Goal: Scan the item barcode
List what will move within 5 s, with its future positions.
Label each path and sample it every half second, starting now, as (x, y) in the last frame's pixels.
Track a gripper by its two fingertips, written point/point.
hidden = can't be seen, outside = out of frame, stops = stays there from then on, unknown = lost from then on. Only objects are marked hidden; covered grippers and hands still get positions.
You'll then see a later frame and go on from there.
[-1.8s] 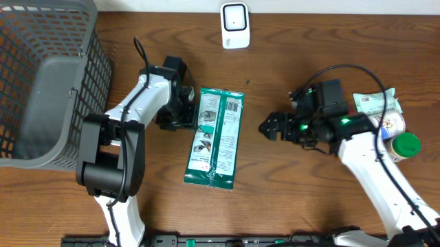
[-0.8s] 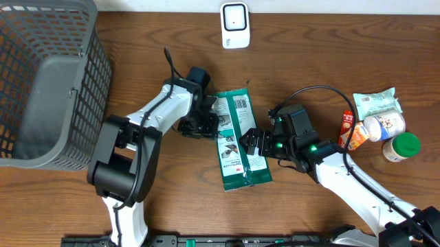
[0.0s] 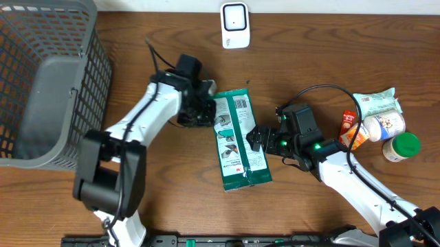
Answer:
green glove package: (239, 140) (239, 140) (236, 141) (233, 143) (236, 136) (227, 123) (229, 122) (235, 121) (227, 122) (217, 117) (215, 110)
robot's left gripper: (213, 124)/(214, 124) (223, 136)/(225, 136) (223, 136)/(224, 136) (223, 136)/(224, 136) (212, 117)/(223, 115) (209, 115)/(219, 111) (208, 113)/(218, 113) (195, 106)/(206, 104) (197, 105)/(207, 103) (212, 101)/(218, 101) (214, 99)/(218, 100)
robot's right gripper: (248, 137)/(275, 143) (248, 139)/(275, 145) (232, 135)/(254, 140) (234, 147)/(238, 147) (243, 141)/(243, 141) (231, 126)/(231, 126) (236, 123)/(236, 123) (242, 123)/(242, 123) (232, 129)/(232, 129) (220, 124)/(220, 124) (219, 117)/(219, 117)

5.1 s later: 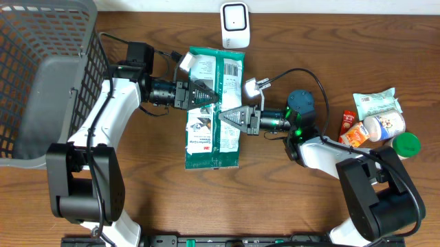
green glove package: (214, 108) (214, 106) (209, 104) (186, 88) (163, 72) (180, 59) (196, 47) (210, 36) stops
robot's left gripper: (214, 98)/(218, 99) (215, 97)/(216, 98) (215, 97)/(215, 98) (195, 95)/(196, 95) (165, 66)/(167, 66) (188, 56)/(189, 57) (208, 38)/(209, 39) (220, 21)/(220, 22) (213, 25)/(214, 26) (215, 33)/(215, 34) (215, 30)/(215, 31)
robot's right gripper: (219, 116)/(219, 116) (218, 115)/(218, 115) (216, 116)/(220, 113) (236, 111)/(242, 113) (234, 123)/(261, 128) (279, 93)/(315, 97) (320, 81)/(356, 91) stops

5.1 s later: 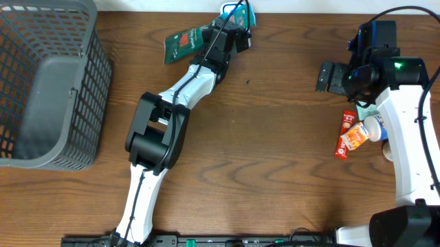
green glove package: (210, 35) (218, 45) (226, 54) (234, 66) (242, 89) (249, 112) (262, 128) stops
robot's left gripper: (215, 30)/(215, 31) (214, 31)/(214, 32) (211, 17)/(211, 18) (242, 61)/(249, 65) (267, 109)/(274, 112) (213, 106)/(221, 109) (242, 119)/(249, 121) (249, 112)/(258, 114) (176, 80)/(198, 81) (148, 77)/(179, 75) (148, 77)/(179, 75)
robot's right gripper: (320, 81)/(356, 91) (320, 81)/(356, 91) (320, 81)/(356, 91) (320, 81)/(356, 91) (320, 81)/(356, 91) (320, 81)/(356, 91) (320, 81)/(356, 91) (320, 81)/(356, 91) (320, 81)/(356, 91) (320, 81)/(356, 91) (325, 70)/(364, 79)

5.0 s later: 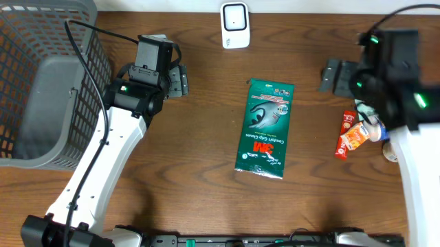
robot's left gripper: (148, 77)/(179, 75) (148, 77)/(179, 75) (148, 77)/(179, 75) (148, 77)/(179, 75) (148, 77)/(179, 75) (148, 77)/(179, 75) (148, 77)/(179, 75) (146, 76)/(178, 75) (60, 105)/(102, 93) (35, 185)/(76, 165) (47, 197)/(80, 177)
robot's right gripper: (325, 70)/(364, 79) (358, 113)/(408, 117) (344, 132)/(388, 133) (337, 135)/(387, 129) (316, 137)/(356, 131) (314, 142)/(352, 139) stops

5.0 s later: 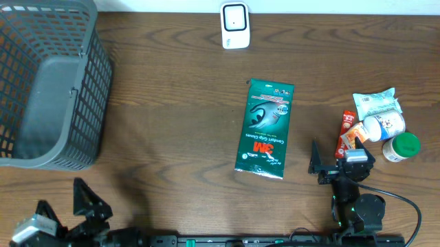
robot's left gripper: (47, 197)/(80, 177) (50, 143)/(83, 134) (81, 135)/(106, 127) (98, 144)/(121, 133) (108, 143)/(138, 138) stops

